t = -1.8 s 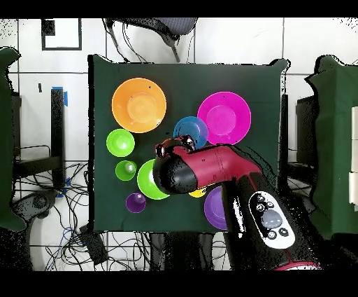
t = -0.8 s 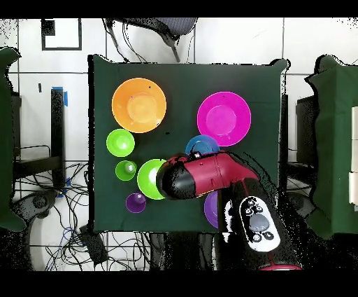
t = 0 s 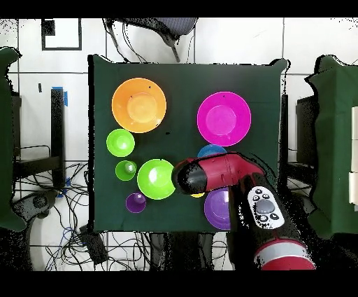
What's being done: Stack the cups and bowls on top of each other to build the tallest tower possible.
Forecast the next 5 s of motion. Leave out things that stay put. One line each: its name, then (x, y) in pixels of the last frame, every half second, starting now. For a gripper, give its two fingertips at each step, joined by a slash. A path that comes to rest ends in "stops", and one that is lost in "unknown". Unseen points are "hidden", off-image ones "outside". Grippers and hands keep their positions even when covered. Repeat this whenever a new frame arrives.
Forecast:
blue cup: (211, 160) (216, 164) (228, 164) (238, 164) (238, 164) (228, 164) (216, 165) (213, 165) (208, 167) (196, 169) (193, 173)
dark pink cup: hidden hidden hidden (217, 165) (217, 165) (217, 165) (217, 165) (216, 164) (214, 163) (208, 164) (208, 165)
yellow cup: (196, 187) (196, 187) (196, 187) (196, 187) (196, 187) (196, 187) (196, 187) (196, 187) (195, 190) (192, 198) (191, 205)
gripper: (200, 166)/(200, 166) (206, 169)/(206, 169) (214, 171)/(214, 171) (228, 169)/(228, 169) (226, 168)/(226, 168) (214, 168)/(214, 168) (202, 168)/(202, 168) (196, 172)/(197, 172) (189, 180)/(199, 177) (190, 182)/(200, 179) (195, 177)/(206, 174)

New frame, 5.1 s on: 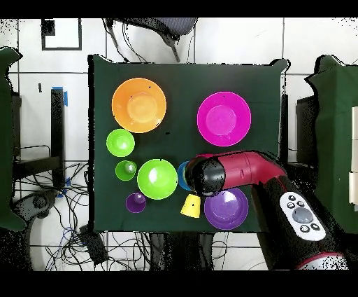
gripper: (197, 176)/(208, 173) (193, 167)/(204, 165) (181, 156)/(193, 154) (173, 148)/(184, 147) (169, 139)/(180, 137) (157, 148)/(167, 145) (159, 164)/(169, 161) (168, 170)/(178, 167) (170, 170)/(180, 167) (174, 167)/(184, 164) (173, 166)/(183, 164)

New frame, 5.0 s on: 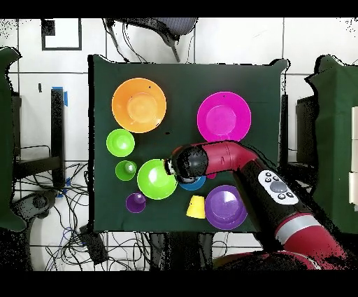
green bowl: (157, 179) (157, 179) (157, 179) (154, 182) (153, 183) (153, 183) (152, 184) (152, 183) (158, 179) (164, 171) (166, 167)
purple cup: (136, 202) (136, 202) (136, 203) (134, 205) (132, 206) (132, 206) (123, 212) (120, 215) stops
gripper: (173, 166)/(183, 164) (169, 166)/(179, 163) (166, 168)/(176, 165) (161, 175)/(171, 172) (160, 181)/(170, 178) (163, 182)/(172, 179) (168, 181)/(168, 181) (168, 181)/(168, 181) (174, 174)/(174, 174) (182, 164)/(182, 164) (184, 161)/(184, 161)

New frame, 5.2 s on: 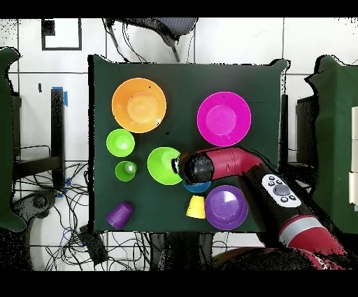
gripper: (184, 161)/(184, 161) (184, 160)/(184, 160) (180, 160)/(190, 157) (181, 159)/(190, 156) (183, 156)/(193, 153) (185, 147)/(195, 144) (190, 141)/(200, 137) (191, 127)/(201, 123) (191, 119)/(202, 115) (194, 119)/(204, 116) (189, 127)/(199, 123)

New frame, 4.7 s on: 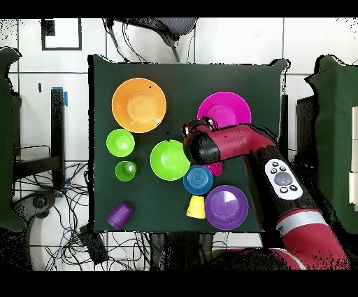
magenta bowl: (224, 119) (221, 117) (215, 114) (211, 114) (209, 113) (212, 115) (225, 121) (228, 121) (234, 115) (235, 116) (233, 121)
gripper: (193, 121)/(203, 117) (187, 129)/(197, 126) (188, 137)/(198, 133) (194, 140)/(204, 137) (197, 141)/(207, 137) (199, 140)/(207, 137) (204, 137)/(204, 137) (204, 137)/(204, 137) (212, 133)/(212, 133) (222, 133)/(222, 133) (219, 140)/(219, 140)

